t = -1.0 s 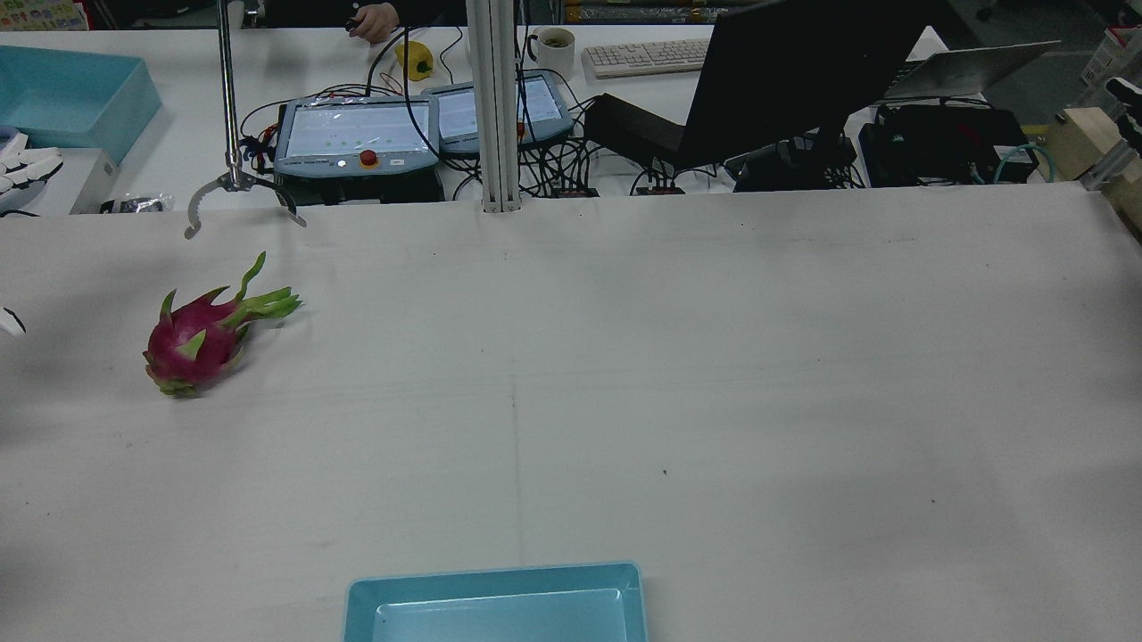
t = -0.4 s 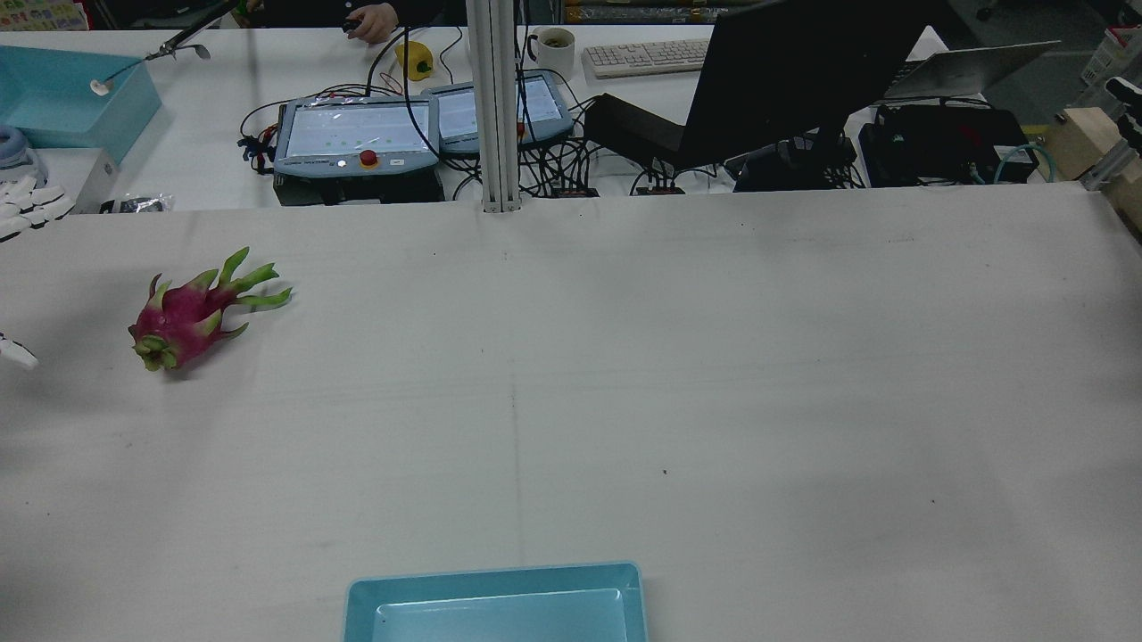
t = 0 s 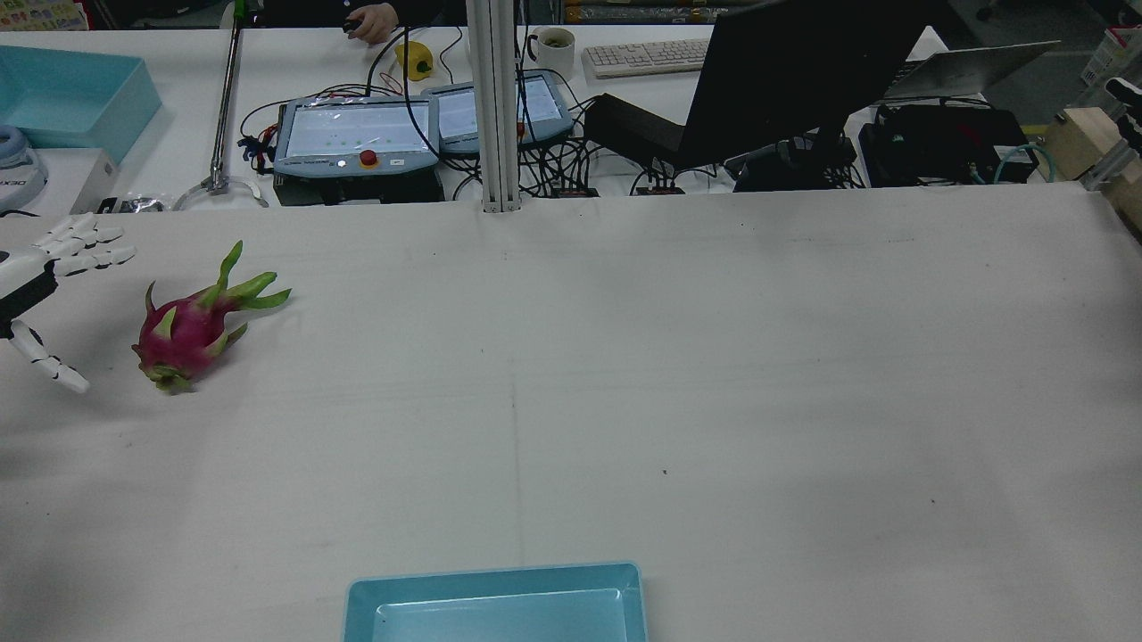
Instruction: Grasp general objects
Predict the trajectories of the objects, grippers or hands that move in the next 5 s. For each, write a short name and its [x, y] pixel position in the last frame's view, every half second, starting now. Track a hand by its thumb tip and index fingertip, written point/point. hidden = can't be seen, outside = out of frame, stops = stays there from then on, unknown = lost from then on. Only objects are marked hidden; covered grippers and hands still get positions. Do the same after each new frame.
pink dragon fruit: [193, 330] [193, 330] [207, 330] [204, 329] [198, 329] [192, 330] [189, 335] [206, 332] [257, 330] [317, 331] [399, 397]
left white robot hand: [84, 389]/[134, 253] [123, 396]/[180, 273] [175, 410]/[229, 292] [177, 410]/[223, 287] [174, 408]/[222, 283] [168, 407]/[213, 285] [169, 396]/[209, 292] [193, 394]/[224, 291] [240, 393]/[278, 288] [288, 395]/[345, 286] [356, 467]/[436, 348]

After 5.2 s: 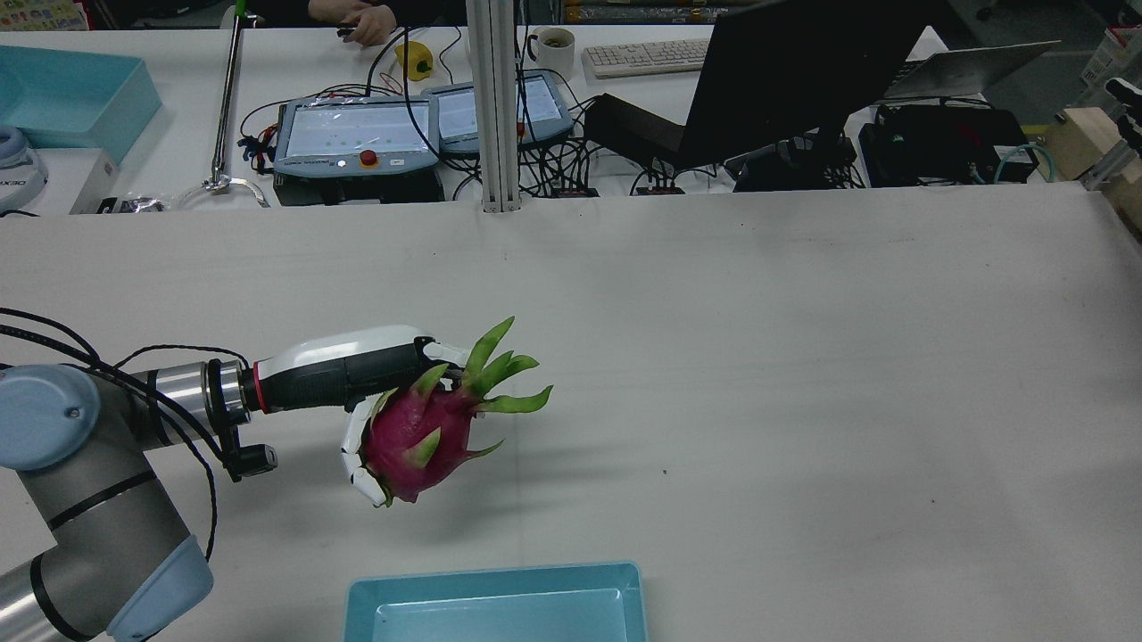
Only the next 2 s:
pink dragon fruit: [430, 428] [489, 512] [520, 588] [508, 617] [514, 640]
left white robot hand: [382, 501]/[469, 378] [428, 578]/[533, 461] [445, 640]/[568, 537] [416, 640]/[558, 560] [391, 640]/[564, 580]

